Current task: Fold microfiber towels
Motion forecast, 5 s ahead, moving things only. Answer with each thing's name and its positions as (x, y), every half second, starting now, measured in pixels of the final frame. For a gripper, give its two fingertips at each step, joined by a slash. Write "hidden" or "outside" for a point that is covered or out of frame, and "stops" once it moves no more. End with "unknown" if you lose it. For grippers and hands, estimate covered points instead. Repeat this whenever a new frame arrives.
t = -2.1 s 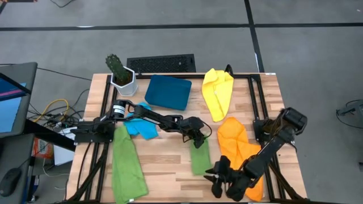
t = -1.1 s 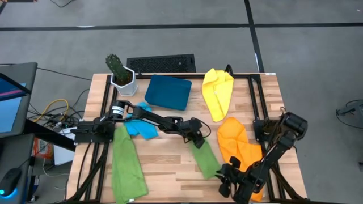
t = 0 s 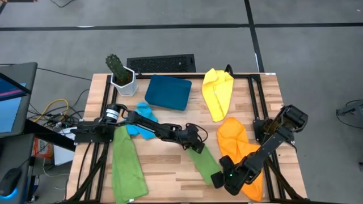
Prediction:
folded green towel: (205, 163) (202, 158) (200, 154) (200, 153) (199, 152) (198, 152) (196, 146) (189, 123) (179, 92) (164, 80) (161, 81)
robot's left gripper: (198, 144)/(201, 146) (189, 140)/(192, 142) (189, 138)/(191, 141) (199, 145)/(201, 148) (198, 146)/(200, 149) (196, 146)/(198, 149) (189, 152)/(190, 155) (170, 128)/(171, 132) (149, 113)/(151, 116) (147, 111)/(150, 114) (145, 107)/(148, 109)
robot's right gripper: (217, 178)/(222, 176) (220, 166)/(224, 162) (215, 151)/(219, 147) (220, 160)/(228, 156) (210, 158)/(219, 156) (209, 155)/(218, 154) (209, 150)/(210, 149) (199, 129)/(199, 129) (183, 93)/(183, 93) (165, 78)/(165, 78) (159, 78)/(159, 78)

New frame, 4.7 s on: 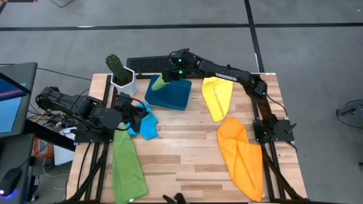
folded green towel: (162, 80) (160, 81) (159, 79) (162, 83) (161, 84) (161, 85) (164, 89) (167, 93) (169, 94) stops
robot's left gripper: (147, 109)/(149, 112) (145, 106)/(147, 108) (144, 105)/(146, 107) (143, 104)/(146, 107) (143, 104)/(146, 106) (143, 104)/(146, 106) (143, 104)/(146, 106) (143, 105)/(146, 107) (144, 106)/(146, 109) (141, 116)/(144, 119) (143, 137)/(147, 141)
robot's right gripper: (163, 78)/(163, 78) (161, 81)/(162, 81) (158, 79)/(159, 79) (162, 83)/(162, 82) (158, 80)/(159, 79) (162, 88)/(163, 87) (171, 94)/(172, 93) (176, 96)/(178, 94) (181, 92)/(185, 88) (187, 101)/(189, 97) (198, 126)/(200, 119)

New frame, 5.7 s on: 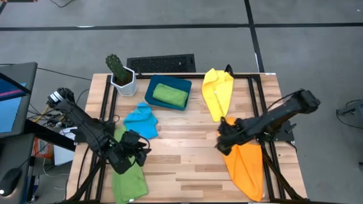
orange towel: (242, 158) (242, 158) (242, 158) (243, 158) (242, 160) (239, 168) stops
robot's left gripper: (148, 144)/(152, 149) (163, 141)/(166, 146) (164, 140)/(167, 146) (163, 140)/(167, 145) (168, 133)/(171, 138) (185, 137)/(187, 143) (203, 146)/(201, 154) (211, 156)/(206, 162) (208, 149)/(204, 154) (210, 150)/(208, 153) (207, 154)/(206, 156)
robot's right gripper: (224, 140)/(229, 133) (231, 137)/(236, 132) (231, 140)/(235, 134) (233, 144)/(234, 141) (214, 148)/(214, 147) (216, 179)/(216, 179) (227, 191)/(227, 190) stops

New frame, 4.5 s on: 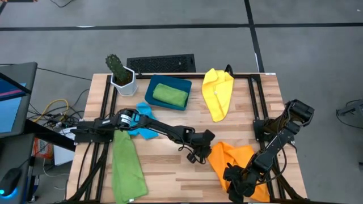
orange towel: (238, 169) (238, 169) (234, 168) (215, 157) (206, 135) (199, 111) (193, 113) (189, 147) (188, 159) (187, 157) (187, 155)
robot's left gripper: (210, 150)/(208, 153) (207, 154)/(206, 156) (196, 149)/(196, 149) (183, 140)/(183, 140) (174, 118)/(174, 118) (167, 90)/(167, 90) (160, 112)/(160, 112) (159, 157)/(159, 157) (159, 161)/(159, 161) (165, 146)/(165, 146) (166, 142)/(166, 142)
robot's right gripper: (228, 193)/(228, 192) (228, 193)/(228, 192) (224, 191)/(224, 190) (221, 167)/(221, 167) (217, 129)/(217, 129) (222, 87)/(222, 87) (219, 117)/(220, 116) (212, 177)/(213, 177) (210, 171)/(210, 170) (208, 157)/(208, 157) (209, 157)/(209, 157)

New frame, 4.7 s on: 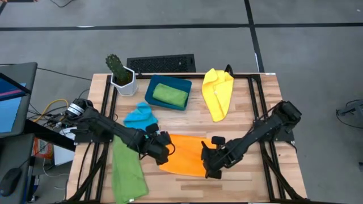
robot's left gripper: (165, 143)/(165, 143) (166, 142)/(166, 142) (167, 143)/(167, 143) (166, 143)/(166, 143) (168, 139)/(168, 139) (168, 134)/(168, 134) (168, 136)/(168, 136) (167, 131)/(170, 136) (173, 128)/(176, 135) (170, 154)/(170, 154) (166, 160)/(166, 160)
robot's right gripper: (209, 159)/(209, 158) (208, 157)/(208, 156) (210, 163)/(210, 162) (210, 160)/(210, 159) (211, 155)/(211, 154) (208, 148)/(208, 147) (207, 147)/(207, 145) (207, 144)/(208, 139) (200, 147)/(203, 142) (197, 170)/(197, 169) (200, 173)/(200, 173)

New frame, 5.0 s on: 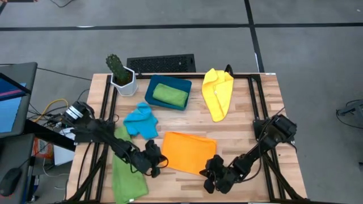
robot's right gripper: (200, 173)/(200, 173) (202, 173)/(202, 173) (209, 174)/(209, 173) (211, 175)/(211, 174) (209, 172)/(209, 172) (211, 176)/(211, 175) (211, 177)/(212, 174) (213, 178)/(213, 173) (215, 175)/(215, 173) (209, 173)/(209, 172) (194, 170)/(194, 169)

